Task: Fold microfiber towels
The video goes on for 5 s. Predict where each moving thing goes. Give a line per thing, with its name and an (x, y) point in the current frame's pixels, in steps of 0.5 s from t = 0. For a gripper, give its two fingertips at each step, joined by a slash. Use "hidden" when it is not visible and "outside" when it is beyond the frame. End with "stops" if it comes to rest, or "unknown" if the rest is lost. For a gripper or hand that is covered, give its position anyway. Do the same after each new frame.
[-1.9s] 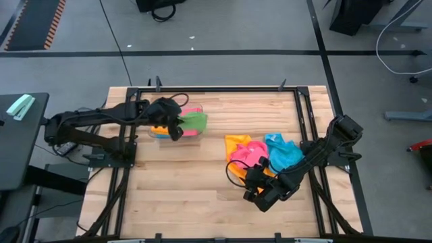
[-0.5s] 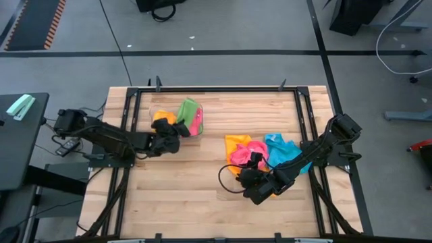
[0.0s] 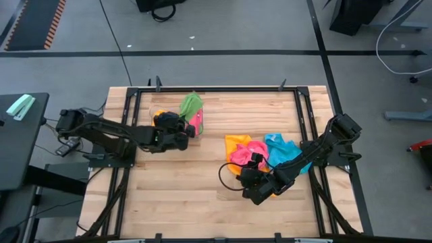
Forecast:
green towel: (190, 108) (191, 111) (189, 110) (187, 111) (186, 112) (186, 117) (187, 119) (189, 121) (189, 123) (190, 126) (190, 127)
clear plastic container: (175, 121) (175, 121) (175, 121) (175, 121) (175, 121) (175, 121) (176, 121) (178, 123) (179, 125) (182, 128) (182, 128)
robot's left gripper: (183, 114)/(185, 114) (184, 113)/(186, 114) (182, 107)/(183, 108) (182, 106)/(182, 107) (183, 109)/(183, 111) (188, 122)/(187, 125) (189, 128)/(188, 133) (192, 126)/(191, 135) (194, 128)/(192, 139) (199, 127)/(198, 136) (176, 119)/(177, 125)

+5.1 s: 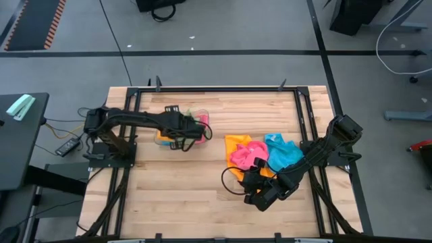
robot's left gripper: (175, 122)/(176, 127) (193, 122)/(194, 125) (199, 135)/(199, 137) (196, 135)/(196, 137) (195, 131)/(195, 133) (194, 125)/(194, 130) (191, 118)/(191, 127) (196, 123)/(196, 133) (196, 124)/(196, 134) (195, 120)/(195, 130) (204, 139)/(204, 148)

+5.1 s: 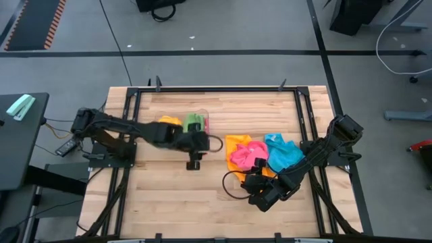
pink towel with white tag: (249, 155) (249, 155) (249, 155) (249, 155) (249, 155) (249, 155) (250, 157) (244, 163) (227, 175) (227, 166) (224, 170)
robot's left gripper: (207, 143)/(207, 152) (206, 154)/(206, 161) (207, 170)/(207, 174) (209, 179)/(209, 180) (206, 175)/(206, 176) (202, 172)/(202, 173) (202, 172)/(202, 172) (202, 171)/(202, 172) (203, 172)/(203, 174) (208, 172)/(208, 180) (210, 162)/(211, 174)
robot's right gripper: (242, 180)/(243, 171) (235, 175)/(237, 168) (239, 170)/(239, 165) (237, 165)/(237, 155) (237, 157)/(236, 148) (238, 157)/(237, 149) (244, 158)/(243, 158) (231, 166)/(231, 166) (224, 158)/(224, 158) (224, 154)/(224, 154) (224, 161)/(224, 161)

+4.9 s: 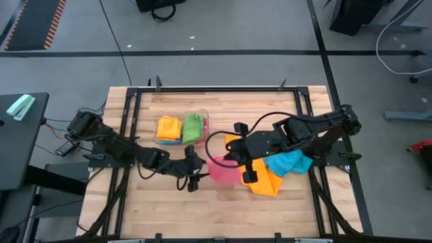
pink towel with white tag: (225, 169) (221, 172) (221, 171) (217, 173) (216, 188) (219, 207) (218, 193) (216, 177) stops
robot's left gripper: (209, 163)/(210, 174) (208, 168)/(209, 176) (208, 174)/(208, 175) (196, 176)/(196, 176) (188, 195)/(188, 196) (178, 219)/(178, 220) (183, 187)/(183, 188) (181, 171)/(181, 171) (181, 165)/(181, 166) (178, 172)/(178, 172) (183, 172)/(183, 173)
robot's right gripper: (224, 159)/(224, 159) (222, 158)/(222, 158) (223, 158)/(223, 157) (229, 160)/(229, 160) (241, 188)/(240, 187) (250, 220)/(250, 219) (234, 171)/(234, 170) (228, 145)/(228, 145) (231, 141)/(232, 135) (221, 179)/(218, 169) (212, 205)/(210, 196)

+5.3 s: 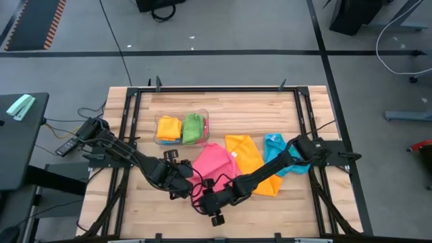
pink towel with white tag: (216, 174) (216, 174) (214, 177) (203, 190) (205, 190) (211, 186) (215, 184) stops
robot's left gripper: (182, 171)/(182, 173) (181, 170)/(181, 171) (181, 171)/(181, 171) (165, 187)/(165, 187) (172, 179)/(172, 179) (187, 169)/(187, 169) (191, 163)/(191, 164) (196, 158)/(197, 161) (185, 162)/(186, 169) (191, 172)/(188, 181) (187, 170)/(184, 177)
robot's right gripper: (202, 210)/(200, 201) (201, 207)/(199, 199) (204, 212)/(204, 211) (202, 226)/(202, 226) (211, 223)/(210, 223) (222, 208)/(222, 207) (232, 196)/(232, 196) (237, 194)/(237, 191) (248, 191)/(247, 180) (234, 204)/(232, 194) (233, 203)/(231, 192)

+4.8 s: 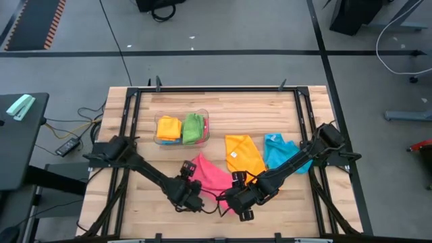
pink towel with white tag: (217, 183) (217, 182) (210, 188) (207, 190) (206, 192) (206, 192) (206, 192) (206, 192) (206, 195) (208, 197) (210, 198)
robot's left gripper: (189, 170)/(184, 179) (186, 172)/(186, 173) (177, 188)/(177, 188) (176, 203)/(176, 204) (176, 204)/(176, 205) (176, 201)/(176, 205) (176, 201)/(176, 206) stops
robot's right gripper: (233, 204)/(232, 193) (232, 202)/(231, 192) (229, 212)/(228, 201) (231, 216)/(229, 206) (236, 204)/(235, 194) (239, 200)/(236, 193) (238, 199)/(236, 193) (233, 204)/(231, 199) (232, 208)/(231, 207) (236, 215)/(236, 215) (239, 217)/(237, 214)

